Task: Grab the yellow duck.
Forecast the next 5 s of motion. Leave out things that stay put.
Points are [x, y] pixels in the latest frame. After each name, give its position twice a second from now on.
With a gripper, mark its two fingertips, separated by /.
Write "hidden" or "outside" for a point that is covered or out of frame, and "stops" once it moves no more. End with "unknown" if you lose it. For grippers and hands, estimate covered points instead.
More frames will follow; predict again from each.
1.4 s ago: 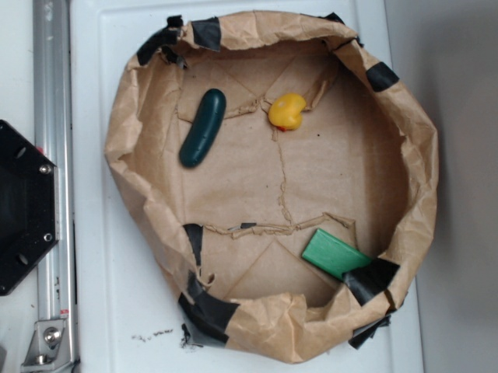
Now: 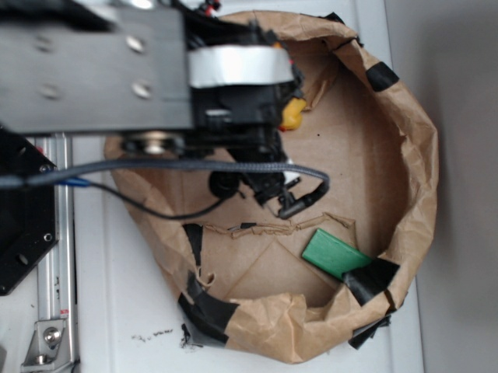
black robot gripper: [268, 171]/[222, 85] [302, 153]/[265, 77] [300, 141]/[268, 74] [300, 141]/[269, 73] [303, 138]/[272, 72] [299, 125]/[269, 57] [288, 117]/[258, 48] [296, 119]/[267, 52] [302, 136]/[277, 68] [308, 157]/[287, 88] [308, 152]/[287, 91]

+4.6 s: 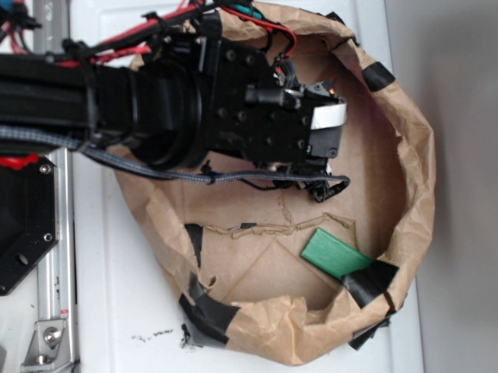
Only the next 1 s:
black robot gripper: [310, 162]/[289, 92] [307, 150]/[287, 90] [300, 152]/[280, 97]

